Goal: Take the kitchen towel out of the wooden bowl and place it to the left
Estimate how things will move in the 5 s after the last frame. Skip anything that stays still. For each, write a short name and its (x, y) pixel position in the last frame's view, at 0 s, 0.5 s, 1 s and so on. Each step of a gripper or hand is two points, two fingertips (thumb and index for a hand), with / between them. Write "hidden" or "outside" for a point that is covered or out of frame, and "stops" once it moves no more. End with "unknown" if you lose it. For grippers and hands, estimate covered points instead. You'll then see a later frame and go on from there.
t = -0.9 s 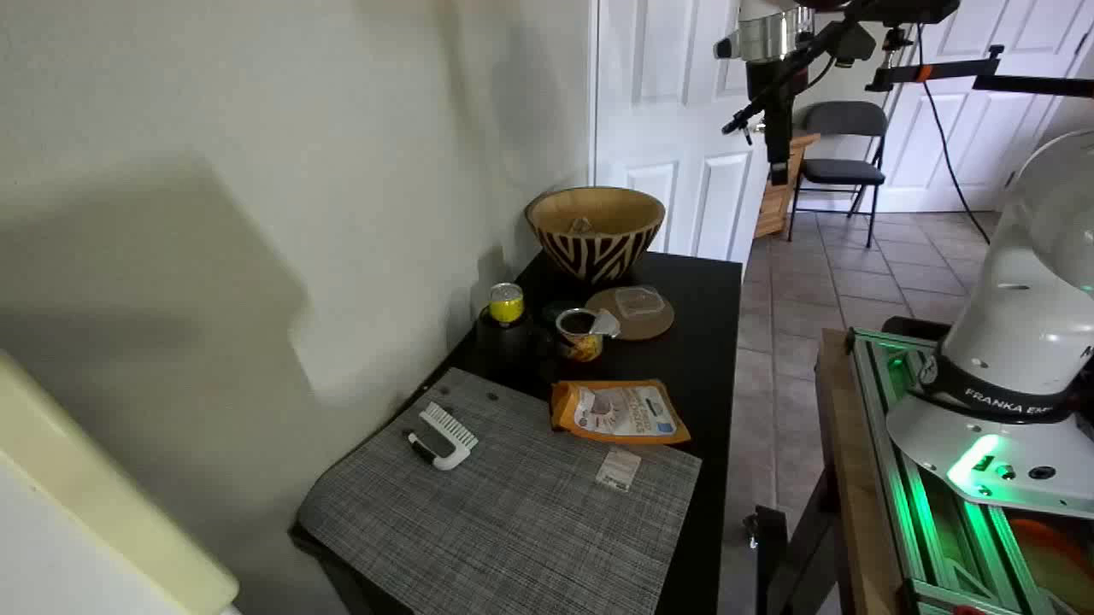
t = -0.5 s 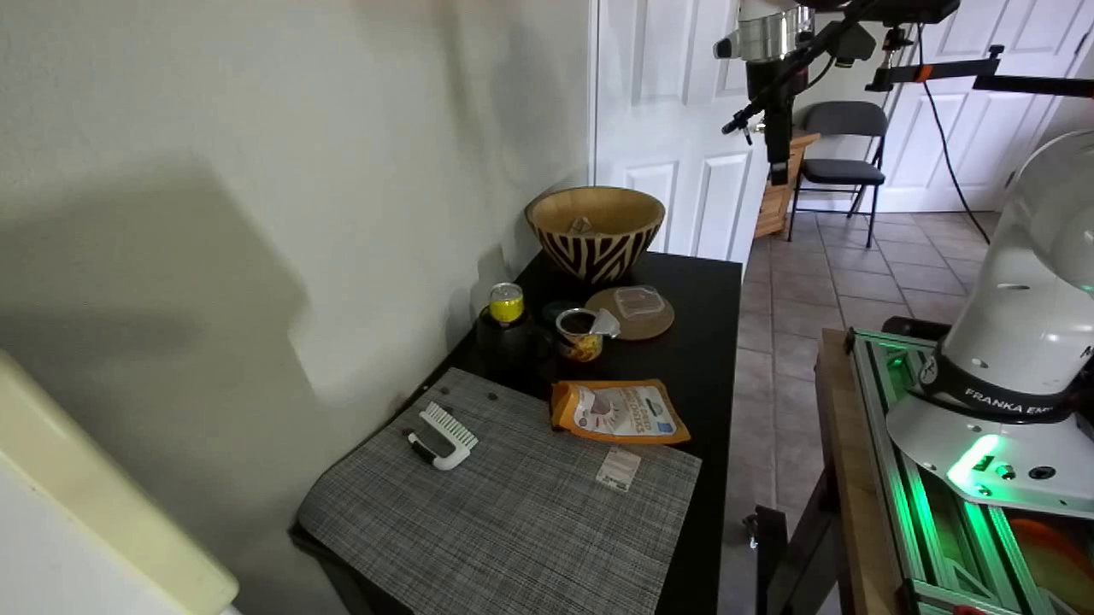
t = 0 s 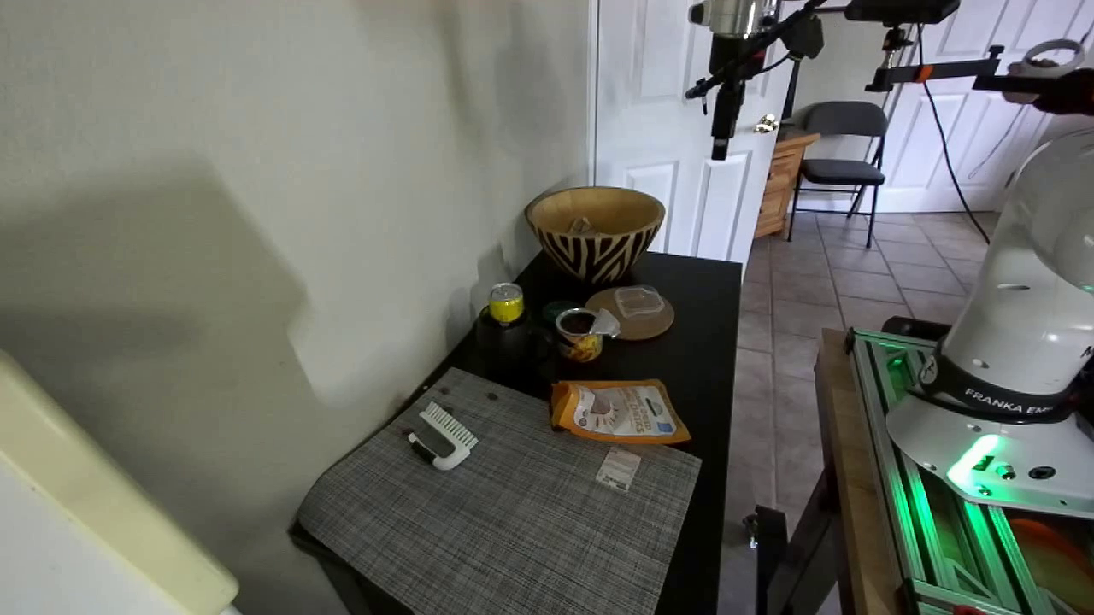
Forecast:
human hand: (1026, 67)/(1007, 79) (944, 116)/(930, 127) (998, 78)/(982, 88) (1001, 88)/(985, 98) outside (1000, 106)/(990, 114) outside outside outside outside outside
gripper: (728, 138)/(721, 160) (644, 127)/(637, 144) (626, 138)/(617, 153) (615, 148)/(606, 160) (624, 189)/(616, 197) (616, 200)/(606, 208) (608, 217)/(600, 226) (603, 231)/(596, 245) (598, 235)/(594, 251) (589, 238)/(589, 255) (579, 242)/(579, 262)

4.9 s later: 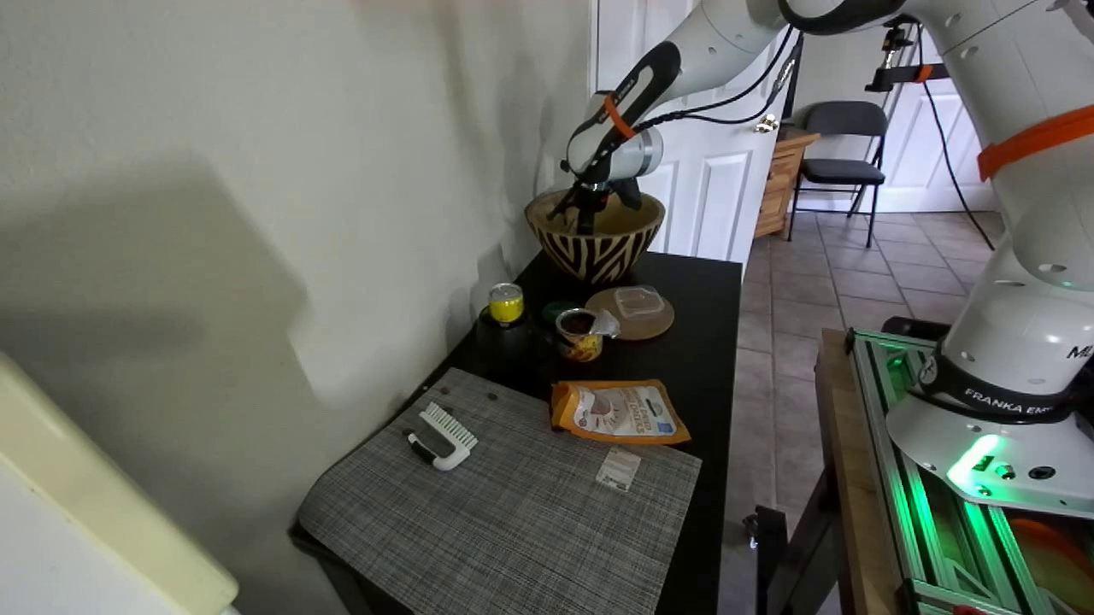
white checked kitchen towel: (591, 249) (591, 249) (591, 249) (593, 235) (608, 196) (608, 180) (620, 229) (621, 247) (600, 312) (574, 390) (549, 468)
gripper: (580, 240)/(580, 259) (581, 252)/(581, 268) (586, 258)/(586, 262) (584, 234)/(584, 236) (602, 181)/(601, 183) (602, 157)/(602, 159) (615, 203)/(618, 205) (625, 216)/(629, 218) (608, 308)/(613, 311) (589, 417)/(596, 419) (545, 471)/(552, 473)

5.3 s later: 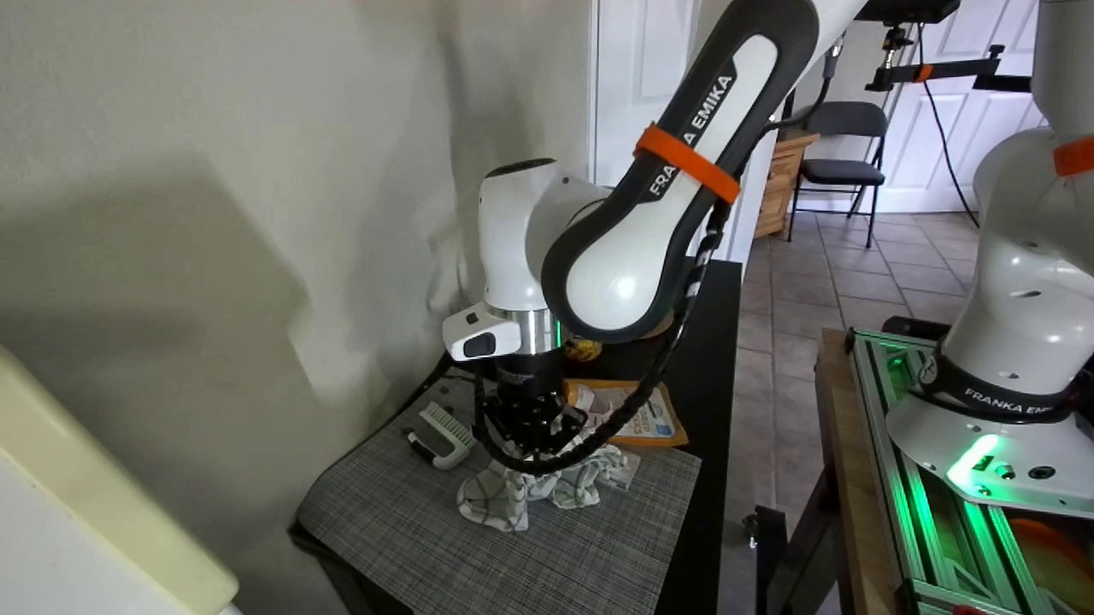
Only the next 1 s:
gripper: (533, 468)/(539, 470) (517, 477)/(546, 484) (494, 417)/(575, 432)

